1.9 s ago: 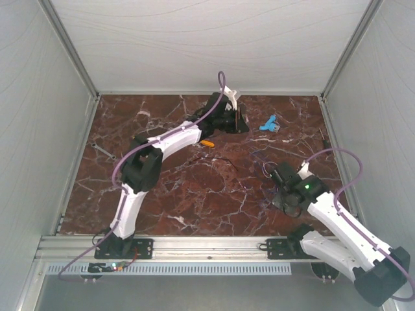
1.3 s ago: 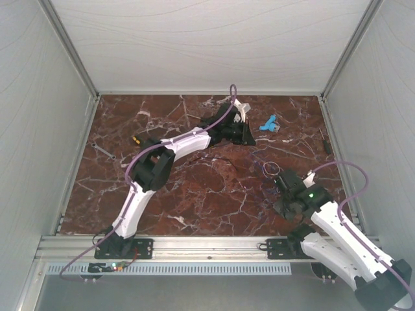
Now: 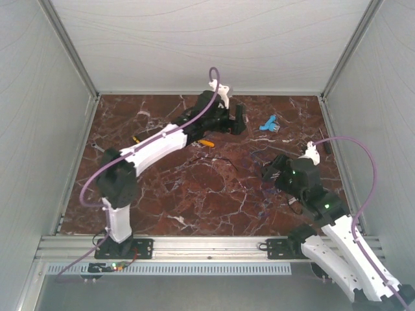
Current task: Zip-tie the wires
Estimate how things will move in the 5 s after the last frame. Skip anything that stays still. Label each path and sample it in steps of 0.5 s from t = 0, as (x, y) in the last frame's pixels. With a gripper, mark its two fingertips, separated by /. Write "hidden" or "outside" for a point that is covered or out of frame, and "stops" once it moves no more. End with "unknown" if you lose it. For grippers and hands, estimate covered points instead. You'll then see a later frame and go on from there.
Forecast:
left gripper: (245, 129)/(237, 134) (207, 149)/(199, 151) (207, 150)/(197, 152) (203, 145)/(197, 147) (200, 132)/(197, 134) (198, 118)/(196, 120) (195, 121)/(194, 123) (195, 132)/(194, 134) (195, 135)/(194, 137) (189, 130)/(188, 132) (195, 128)/(194, 130)
right gripper: (263, 179)/(267, 165) (250, 171)/(258, 180) (249, 173)/(257, 182) (250, 173)/(257, 183) (250, 172)/(257, 182) (249, 166)/(256, 180) (235, 160)/(245, 176) (216, 156)/(228, 171) (211, 150)/(222, 163) (218, 147)/(226, 158) (239, 159)/(244, 167)

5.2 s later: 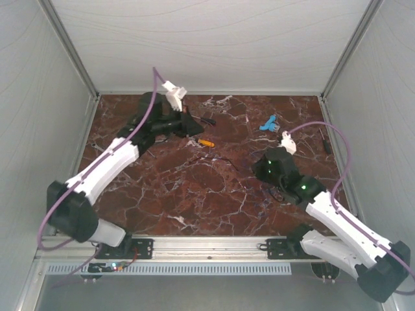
left gripper: (204, 130)/(204, 132) (247, 125)/(247, 127) (257, 137)/(255, 139) (257, 151)/(256, 152) (259, 153)/(255, 154) (259, 155)/(243, 150) (242, 144)/(231, 148) (205, 160)/(194, 159) (199, 162)/(190, 161) (198, 160)/(195, 161) (195, 167)/(192, 168)
right gripper: (252, 167)/(255, 174) (275, 180)/(278, 186) (281, 192)/(284, 196) (281, 203)/(285, 208) (283, 207)/(288, 212) (285, 193)/(293, 207) (280, 171)/(289, 183) (265, 164)/(270, 178) (261, 165)/(266, 179) stops

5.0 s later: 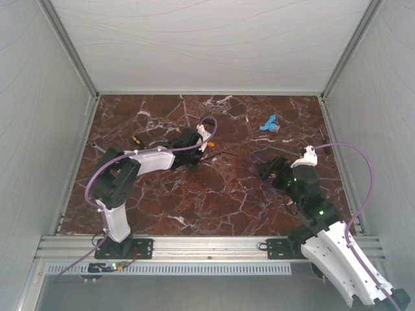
black zip tie: (213, 155) (226, 155) (216, 166) (213, 168) (215, 169) (225, 166) (229, 146) (230, 144) (231, 141) (232, 162) (231, 168)
left gripper: (195, 168)/(192, 168) (204, 171)/(202, 171) (190, 176)/(188, 176) (185, 185)/(184, 185) (204, 176)/(190, 191) (206, 169)/(196, 185) (217, 168)/(225, 184) (234, 172)/(238, 183) (239, 177)/(239, 180) (235, 182)/(234, 184) (232, 186)/(231, 188)
right gripper: (258, 166)/(263, 179) (248, 159)/(257, 178) (225, 170)/(239, 187) (217, 177)/(229, 192) (217, 174)/(231, 187) (218, 165)/(221, 168) (221, 143)/(223, 143) (222, 144)/(224, 143) (223, 144)/(225, 143) (227, 158)/(240, 142) (226, 158)/(236, 144)

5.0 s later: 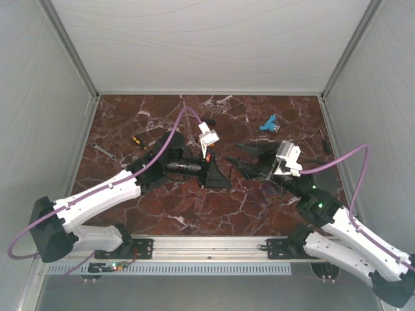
black zip tie: (231, 168) (231, 170) (231, 170) (231, 170) (232, 170) (236, 158) (272, 150) (292, 154) (290, 162) (284, 164) (286, 166)
left gripper: (231, 186)/(231, 188) (230, 188)/(230, 190) (231, 189)/(230, 190) (231, 189)/(230, 190) (231, 188)/(230, 190) (222, 179)/(223, 186) (201, 173)/(187, 186) (201, 181)/(188, 191) (202, 182)/(188, 193) stops
right gripper: (226, 157)/(236, 144) (233, 161)/(239, 148) (235, 162)/(237, 152) (235, 163)/(237, 155) (237, 159)/(239, 157) (244, 142)/(246, 141) (286, 144)/(288, 143) (304, 140)/(306, 139) (287, 144)/(289, 143) stops

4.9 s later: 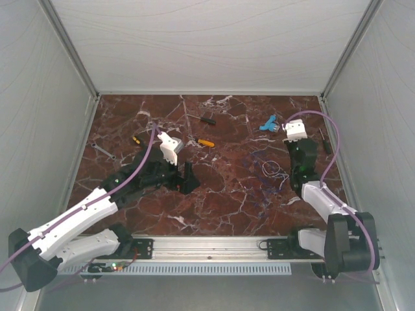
black zip tie: (287, 167) (280, 166) (265, 174) (240, 180) (246, 177) (247, 177) (243, 183) (239, 190) (237, 190) (234, 188) (232, 186)
bundle of thin wires: (270, 179) (268, 181) (259, 188) (229, 206) stops
left gripper: (200, 184)/(186, 194) (199, 184)/(185, 194) (198, 182)/(185, 192) (198, 183)/(185, 193) (205, 203)/(193, 207) (205, 215)/(193, 216) (202, 218)/(191, 219) (206, 208)/(196, 210) (210, 196)/(201, 199) (208, 197)/(199, 200) (203, 208)/(196, 210)
right gripper: (286, 143)/(288, 142) (276, 153)/(278, 152) (263, 157)/(265, 156) (243, 164)/(245, 163) (248, 160)/(250, 158) (245, 163)/(247, 162) (238, 173)/(240, 172) (236, 184)/(238, 182) (236, 186)/(238, 185) (234, 188)/(236, 186) (232, 186)/(234, 184)

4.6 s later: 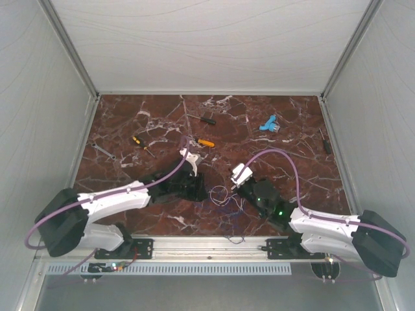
black zip tie: (233, 187) (232, 186) (234, 183) (233, 184) (233, 186) (233, 187) (236, 191) (240, 192) (244, 194) (244, 196) (241, 198)
left gripper: (207, 198)/(198, 201) (202, 212)/(195, 213) (201, 216)/(196, 217) (204, 214)/(198, 215) (208, 212)/(202, 214) (210, 211)/(204, 212) (210, 210)/(205, 212) (210, 210)/(205, 211) stops
right gripper: (233, 188)/(235, 186) (232, 185)/(234, 183) (234, 183)/(236, 181) (232, 182)/(234, 180) (232, 180)/(234, 178) (231, 178)/(233, 176) (234, 181)/(236, 179) (243, 183)/(244, 181) (244, 187)/(246, 185) (243, 192)/(245, 190) (239, 199)/(242, 197)

